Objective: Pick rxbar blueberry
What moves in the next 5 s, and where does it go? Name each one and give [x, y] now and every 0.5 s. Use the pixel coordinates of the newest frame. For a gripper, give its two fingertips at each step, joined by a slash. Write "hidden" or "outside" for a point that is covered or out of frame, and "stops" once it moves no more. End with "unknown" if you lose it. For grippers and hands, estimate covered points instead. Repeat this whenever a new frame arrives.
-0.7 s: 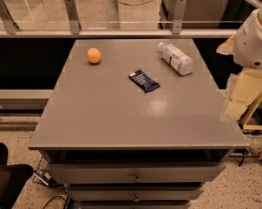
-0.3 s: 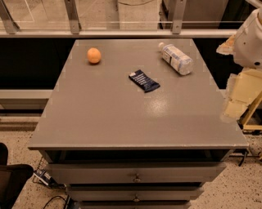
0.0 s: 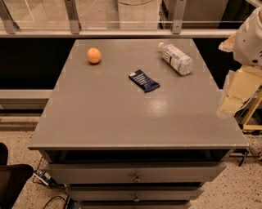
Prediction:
robot gripper: [220, 115]/[219, 48] [197, 103]/[216, 48] [175, 93]/[204, 49] [155, 79]/[188, 42] [149, 65]/[185, 29] [146, 67]/[181, 32] [140, 73]/[174, 40] [133, 81]/[165, 50] [128, 89]/[159, 60] [125, 96]/[155, 67] [124, 96]/[153, 68]

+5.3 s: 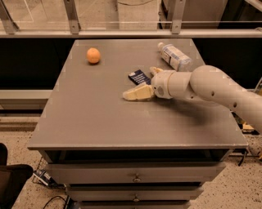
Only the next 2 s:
dark blue snack bar: [144, 81] [141, 83] [138, 84] [138, 83] [138, 79]
robot gripper: [123, 96]/[151, 69] [125, 87]/[140, 73] [127, 85]/[136, 75] [128, 83]/[136, 74] [129, 80]/[137, 71]

